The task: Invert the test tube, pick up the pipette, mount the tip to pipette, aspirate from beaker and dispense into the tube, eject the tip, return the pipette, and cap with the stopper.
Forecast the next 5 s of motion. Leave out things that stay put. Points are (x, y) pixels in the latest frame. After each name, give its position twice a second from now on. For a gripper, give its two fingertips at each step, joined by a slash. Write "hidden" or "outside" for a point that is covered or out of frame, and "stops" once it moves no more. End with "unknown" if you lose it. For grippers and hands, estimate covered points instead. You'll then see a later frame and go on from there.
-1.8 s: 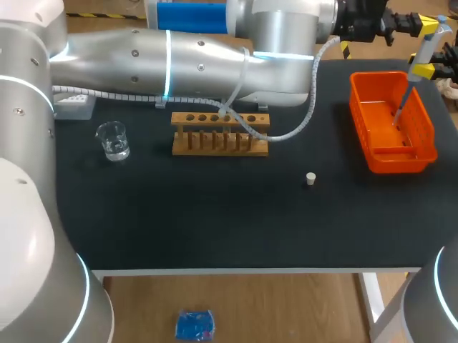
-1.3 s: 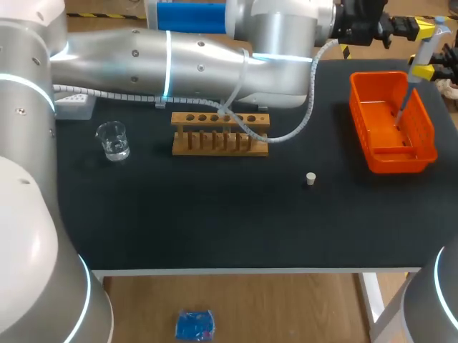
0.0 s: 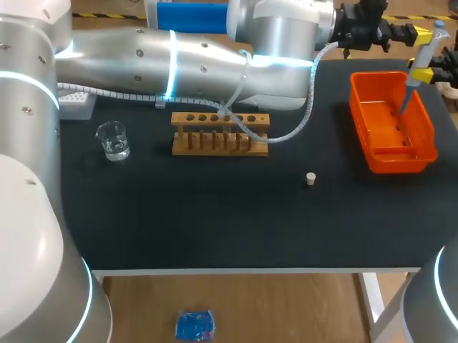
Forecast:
robot's left gripper: (431, 36)/(431, 36) (427, 13)/(427, 13) outside/(417, 7) (357, 9)/(379, 30) (344, 44)/(359, 68) (325, 67)/(339, 91) (300, 90)/(318, 115) (282, 86)/(299, 112) (272, 82)/(288, 111) stops

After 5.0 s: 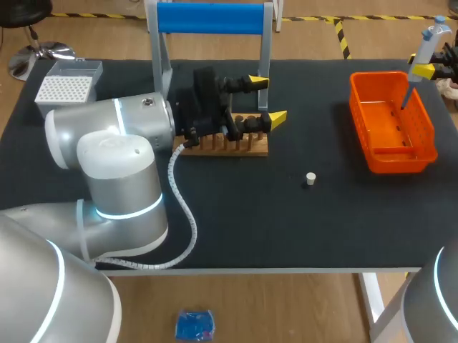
white and blue pipette: (423, 58) (423, 58) (391, 68) (359, 78) (335, 90) (317, 104) (299, 118) (293, 119) stops
robot's left gripper: (270, 83)/(286, 111) (269, 83)/(285, 112) (269, 83)/(284, 112) (268, 83)/(284, 112) (268, 84)/(283, 113) (267, 84)/(283, 113) (267, 84)/(282, 113) (267, 84)/(282, 113) (274, 83)/(290, 111) (283, 80)/(299, 108) (287, 85)/(303, 113)
robot's right gripper: (411, 67)/(407, 60) (410, 67)/(407, 60) (382, 73)/(378, 66) (346, 87)/(342, 80) (323, 100)/(319, 93) (308, 115)/(305, 107) (287, 130)/(283, 122) (281, 131)/(278, 123) stops

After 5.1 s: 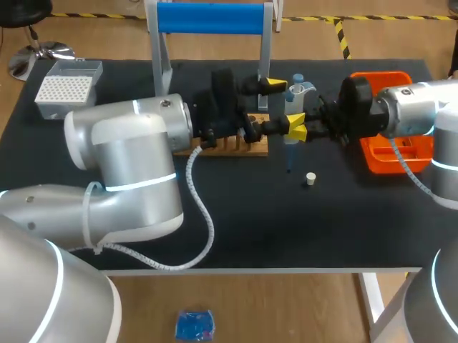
robot's left gripper: (288, 86)/(304, 114) (287, 88)/(302, 112) (289, 91)/(304, 114) (297, 100)/(302, 108) (296, 98)/(301, 106) (294, 98)/(299, 106) (290, 99)/(296, 106) stops
robot's right gripper: (282, 131)/(278, 123) (282, 131)/(278, 123) (282, 131)/(278, 123) (282, 130)/(278, 122) (283, 136)/(275, 118) (286, 141)/(273, 113) (305, 126)/(294, 97) (318, 103)/(314, 75) (294, 74)/(295, 46) (267, 49)/(272, 25) (257, 46)/(263, 22)

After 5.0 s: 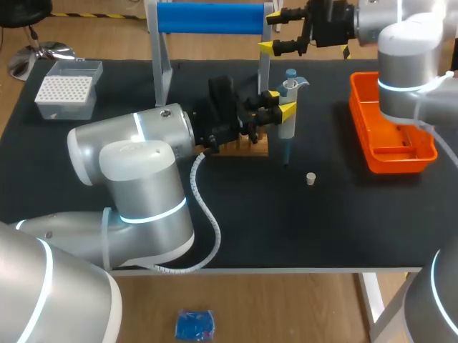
white and blue pipette: (288, 113) (288, 113) (279, 106) (246, 90) (197, 77) (149, 64) (136, 46) (150, 34) (163, 29) (170, 27) (173, 28)
robot's left gripper: (291, 96)/(296, 104) (291, 96)/(296, 104) (283, 92)/(288, 99) (253, 69)/(259, 76) (201, 55)/(206, 61) (149, 44)/(154, 50) (133, 23)/(138, 28) (148, 11)/(155, 15) (164, 5)/(171, 8) (168, 2)/(177, 5) (170, 5)/(178, 7)

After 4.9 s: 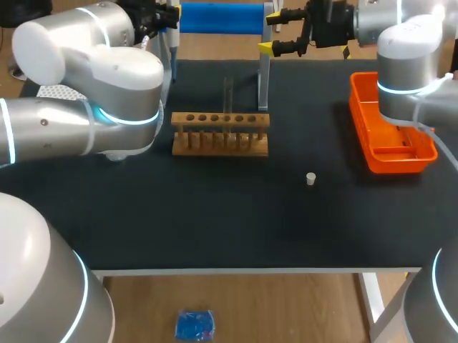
white and blue pipette: (172, 28) (175, 27) (175, 26) (176, 26) (177, 28) (178, 30) (179, 33) (181, 35) stops
robot's left gripper: (170, 6)/(178, 7) (171, 5)/(180, 6) (171, 5)/(179, 6) (171, 8)/(180, 9) (171, 10)/(180, 11) (172, 12)/(181, 13) (172, 17)/(181, 17) (171, 19)/(187, 19) (164, 16)/(195, 18) (163, 6)/(195, 9) outside

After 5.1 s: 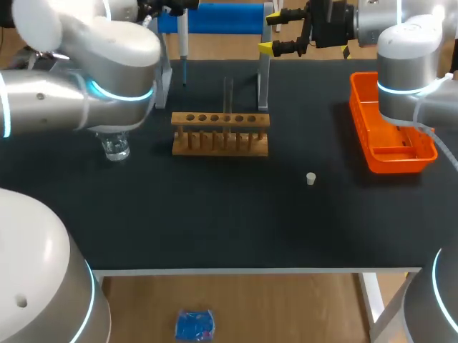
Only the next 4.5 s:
robot's left gripper: outside outside outside/(172, 13) (188, 23)/(183, 45) (192, 56)/(195, 82) (179, 72)/(196, 96) (177, 68)/(197, 91) stops

